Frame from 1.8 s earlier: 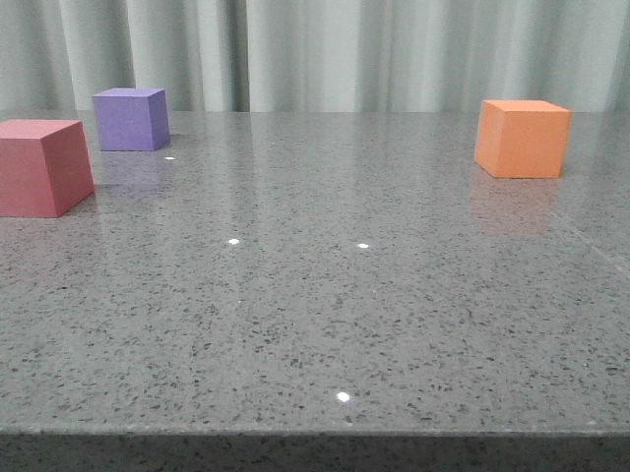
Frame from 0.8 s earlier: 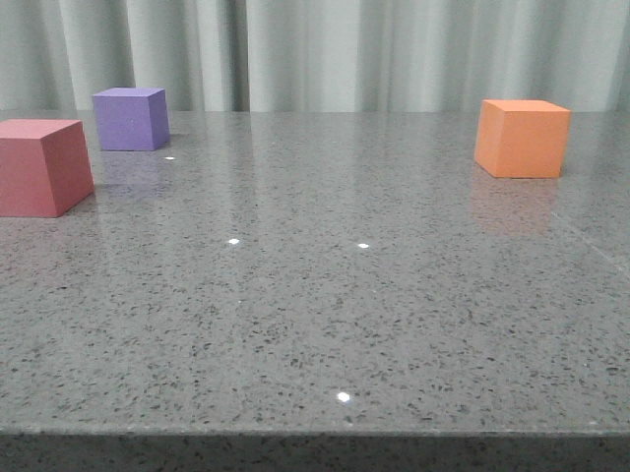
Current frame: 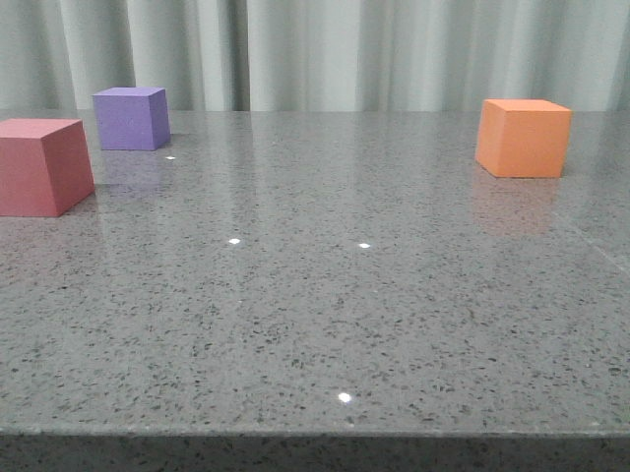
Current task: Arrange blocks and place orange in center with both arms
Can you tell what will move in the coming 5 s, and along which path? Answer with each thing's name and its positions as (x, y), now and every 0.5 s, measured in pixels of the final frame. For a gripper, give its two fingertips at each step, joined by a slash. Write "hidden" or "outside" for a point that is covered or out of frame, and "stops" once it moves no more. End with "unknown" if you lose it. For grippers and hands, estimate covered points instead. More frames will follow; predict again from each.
orange block: (523, 138) (523, 138) (523, 138) (519, 135) (440, 135) (342, 135) (264, 136) stops
right gripper: outside (582, 28)/(628, 29) (509, 79)/(582, 82) (486, 125)/(563, 121) (406, 134)/(480, 131) (307, 135)/(379, 136) (227, 136)/(298, 140) outside outside outside outside

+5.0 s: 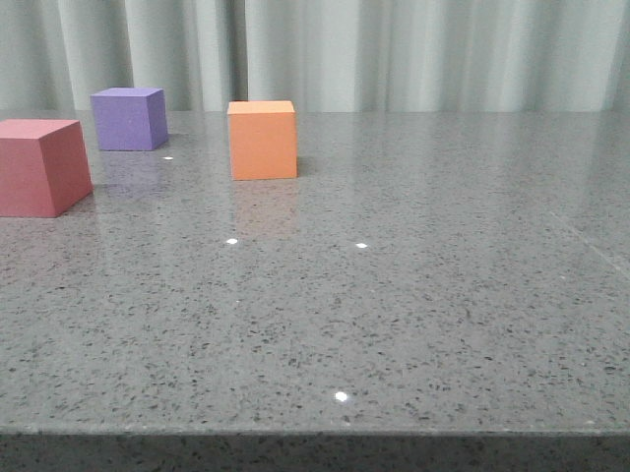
orange block: (263, 140) (263, 140) (263, 140) (263, 140) (263, 140) (263, 140) (263, 140) (263, 140) (262, 135) (262, 131) (244, 119)
left gripper: outside outside outside outside outside outside outside (141, 14)/(253, 0) (172, 53)/(269, 46) (203, 93)/(285, 91) (210, 114)/(280, 119)

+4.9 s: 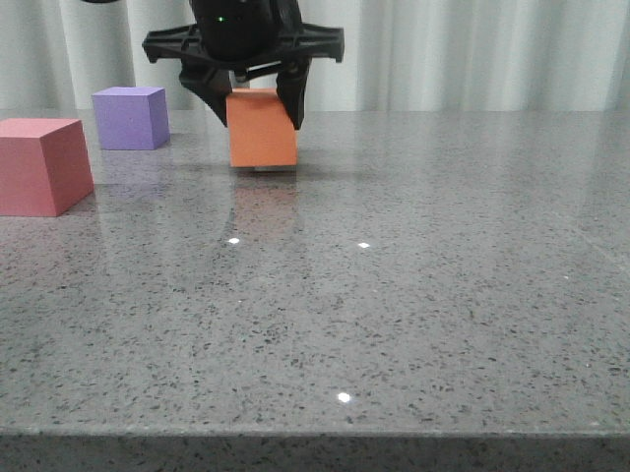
orange block: (262, 128) (175, 82) (101, 53) (87, 90) (95, 127) (96, 130) (97, 134) stops
left gripper: (228, 125)/(297, 128) (134, 71)/(211, 83) (55, 35)/(137, 54) (41, 73)/(119, 93) (53, 111)/(125, 129) outside outside outside outside outside outside

